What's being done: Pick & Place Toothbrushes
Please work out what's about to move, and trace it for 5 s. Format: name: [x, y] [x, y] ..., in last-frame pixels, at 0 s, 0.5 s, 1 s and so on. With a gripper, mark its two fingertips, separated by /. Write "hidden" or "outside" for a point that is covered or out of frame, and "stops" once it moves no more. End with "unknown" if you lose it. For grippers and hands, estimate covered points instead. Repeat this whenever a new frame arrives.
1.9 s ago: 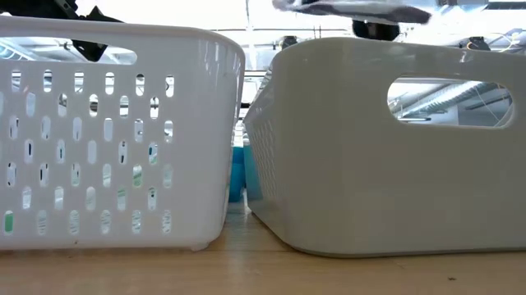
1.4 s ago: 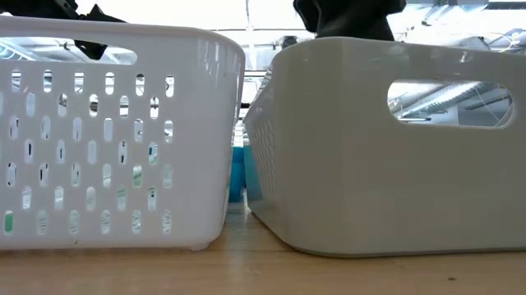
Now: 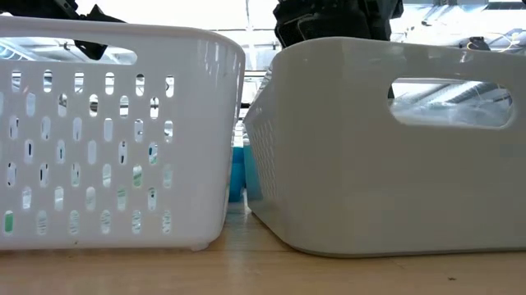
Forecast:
left gripper: [91, 58]/[99, 59] [91, 58]/[99, 59] [91, 58]/[99, 59] [92, 58]/[99, 59] [92, 57]/[99, 58] [94, 57]/[100, 58] [102, 61]/[109, 62] [118, 64]/[125, 64] [162, 93]/[173, 94] [169, 108]/[184, 108] [175, 125]/[192, 125]
right gripper: [368, 127]/[385, 127] [369, 108]/[391, 107] [370, 88]/[398, 87] [378, 52]/[401, 53] [393, 16]/[404, 18] [409, 24]/[417, 22] [415, 27]/[422, 27] [423, 25]/[431, 27] [431, 34]/[439, 36] [437, 49]/[448, 51] [438, 50]/[449, 52]

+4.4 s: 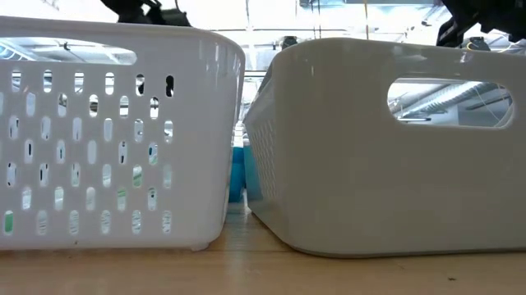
left gripper: [168, 105]/[182, 105] [174, 121]/[191, 121] [181, 138]/[199, 138] [187, 153]/[206, 153] [192, 161]/[210, 161] [200, 168]/[208, 168] [201, 168]/[206, 168] [199, 160]/[204, 160] [199, 138]/[203, 138] [214, 83]/[218, 82] [233, 30]/[237, 28]

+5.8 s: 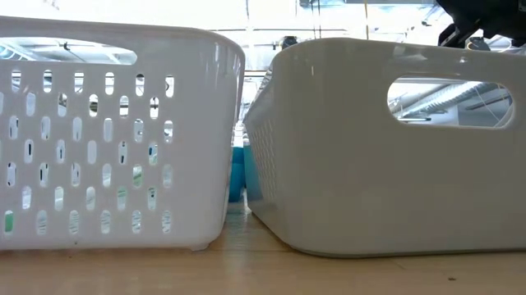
left gripper: outside outside [150, 19]/[177, 19] [168, 70]/[193, 70] [182, 117]/[207, 117] [184, 132]/[208, 132] [183, 147]/[205, 147] [185, 154]/[201, 154] [189, 155]/[197, 155] [189, 152]/[195, 152] [188, 147]/[194, 147]

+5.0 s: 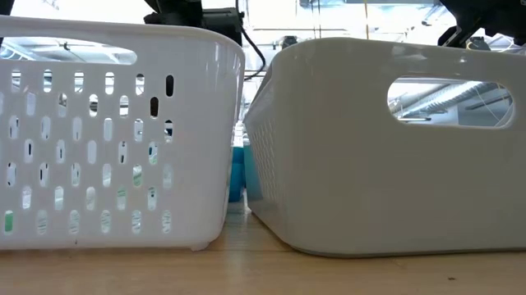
left gripper: [188, 147]/[194, 147] [173, 114]/[179, 114] [155, 120]/[162, 120] [148, 129]/[160, 129] [143, 134]/[163, 134] [145, 143]/[166, 143] [146, 149]/[168, 149] [149, 155]/[168, 155] [153, 154]/[163, 154] [154, 154]/[160, 154] [148, 144]/[154, 144]

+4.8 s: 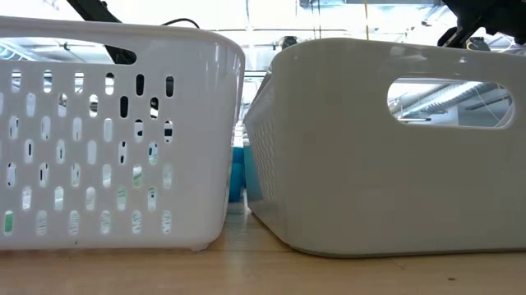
left gripper: [150, 152]/[156, 152] [144, 131]/[150, 131] [150, 92]/[156, 92] [174, 30]/[180, 30] [180, 11]/[187, 10] [174, 20]/[182, 19] [157, 47]/[171, 45] [140, 87]/[160, 86] [136, 117]/[159, 115] [147, 123]/[170, 122] [152, 133]/[175, 131]

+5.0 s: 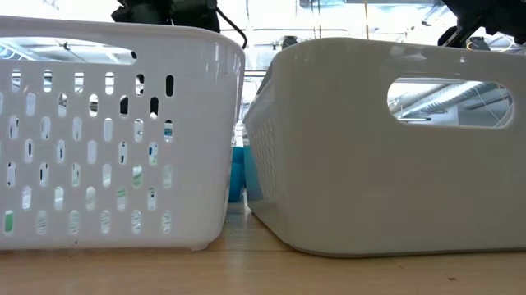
left gripper: [152, 133]/[175, 131] [154, 135]/[177, 134] [162, 147]/[183, 146] [164, 151]/[184, 149] [164, 152]/[184, 151] [168, 153]/[181, 152] [172, 153]/[178, 152] [171, 150]/[177, 149] [171, 148]/[177, 147] [171, 144]/[177, 143] [165, 137]/[171, 136]

